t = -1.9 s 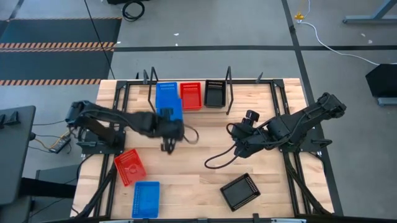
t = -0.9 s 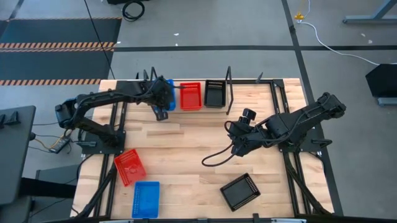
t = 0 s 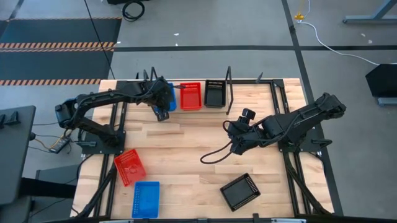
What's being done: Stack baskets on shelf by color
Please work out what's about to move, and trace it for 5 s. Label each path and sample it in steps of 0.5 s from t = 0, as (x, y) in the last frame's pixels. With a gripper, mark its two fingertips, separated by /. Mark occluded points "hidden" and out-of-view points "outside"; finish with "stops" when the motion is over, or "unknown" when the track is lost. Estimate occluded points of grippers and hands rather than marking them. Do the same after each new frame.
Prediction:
robot's left gripper: (169, 103)/(170, 108) (165, 103)/(167, 110) (167, 106)/(168, 113) (168, 110)/(168, 110) (169, 108)/(170, 109) (168, 109)/(168, 110) (167, 108)/(167, 111) (166, 113)/(167, 117) (150, 143)/(151, 148) (131, 169)/(133, 173) (128, 182)/(129, 187)
robot's right gripper: (229, 134)/(232, 124) (228, 132)/(231, 122) (226, 132)/(230, 122) (226, 132)/(230, 122) (226, 132)/(230, 122) (226, 132)/(230, 122) (226, 132)/(230, 122) (226, 132)/(230, 122) (223, 147)/(224, 137) (223, 157)/(224, 148) (224, 162)/(225, 153)

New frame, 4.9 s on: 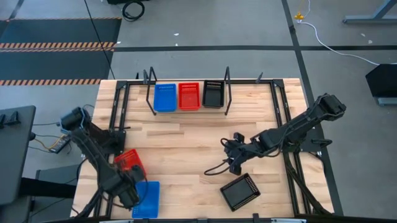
red plastic basket: (130, 167) (130, 167) (143, 151) (156, 135) (169, 118) (184, 94) (188, 88) (188, 89) (188, 91) (188, 92) (188, 94)
robot's left gripper: (128, 181)/(129, 185) (128, 181)/(131, 189) (130, 175)/(132, 179) (142, 166)/(142, 166) (166, 135)/(166, 136) (184, 106)/(184, 106) (188, 105)/(188, 105) (187, 104)/(187, 105) (187, 103)/(187, 106) (186, 101)/(187, 104) (186, 97)/(187, 105)
robot's right gripper: (223, 161)/(225, 152) (225, 165)/(226, 155) (224, 162)/(225, 153) (222, 160)/(224, 151) (222, 159)/(224, 150) (220, 155)/(222, 146) (220, 152)/(221, 143) (219, 148)/(221, 139) stops

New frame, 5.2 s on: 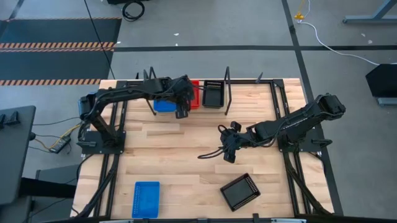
black plastic basket: (240, 192) (240, 192) (240, 192) (240, 192) (240, 192) (243, 187) (228, 168) (216, 151) (215, 149) stops
robot's left gripper: (188, 97)/(189, 105) (184, 122)/(183, 129) (189, 137)/(188, 143) (189, 151)/(188, 157) (190, 161)/(189, 167) (188, 167)/(187, 173) stops
robot's right gripper: (219, 148)/(221, 139) (227, 158)/(229, 150) (251, 181)/(255, 174) (249, 182)/(254, 176) (250, 187)/(255, 180) (249, 183)/(253, 177) (231, 157)/(234, 152) (212, 139)/(213, 134) (211, 143)/(212, 136) (220, 169)/(220, 161) (218, 169)/(218, 159)

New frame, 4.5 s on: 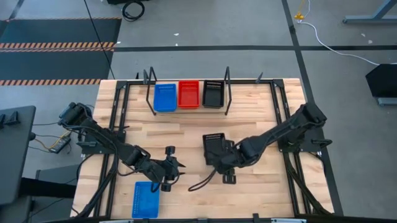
black plastic basket: (215, 149) (215, 147) (214, 145) (214, 131) (213, 110) (213, 88) stops
robot's right gripper: (220, 169)/(220, 161) (218, 169)/(218, 159) (217, 163)/(217, 162) (211, 142)/(211, 142) (209, 116)/(209, 116) (211, 105)/(211, 104) stops

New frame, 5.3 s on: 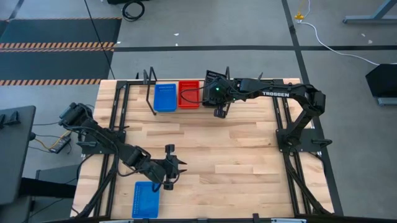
robot's left gripper: (187, 164)/(187, 170) (187, 164)/(187, 170) (187, 164)/(187, 170) (187, 164)/(187, 170) (187, 165)/(187, 171) (188, 167)/(188, 172) (184, 179)/(183, 184) (156, 194)/(155, 200) (145, 216)/(144, 222) (143, 213)/(142, 220) (142, 214)/outside
robot's right gripper: (212, 102)/(212, 102) (212, 102)/(212, 101) (212, 102)/(213, 98) (211, 107)/(212, 102) (207, 133)/(207, 128) (208, 161)/(208, 155) (212, 173)/(213, 168) stops

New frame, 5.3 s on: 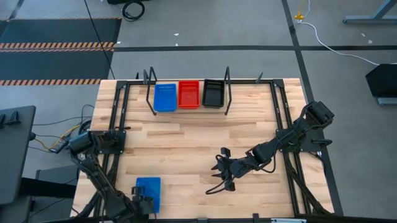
blue plastic basket: (147, 195) (156, 177) (161, 148) (164, 116) (165, 90) (164, 90) (164, 92) (165, 94) stops
robot's left gripper: (145, 206)/(144, 215) (154, 199)/(154, 199) (167, 160)/(167, 160) (164, 117)/(164, 117) (163, 106)/(163, 106) (163, 105)/(163, 105) (164, 106)/(164, 107) (163, 104)/(163, 107) (163, 103)/(164, 107) (168, 103)/(168, 106) (178, 117)/(178, 119)
robot's right gripper: (212, 176)/(212, 170) (213, 177)/(212, 171) (213, 177)/(212, 171) (213, 177)/(212, 171) (211, 173)/(210, 167) (210, 170)/(209, 164) (209, 169)/(209, 163) (209, 169)/(209, 163) (209, 169)/(209, 163) (209, 167)/(208, 161) (203, 158)/(203, 152)

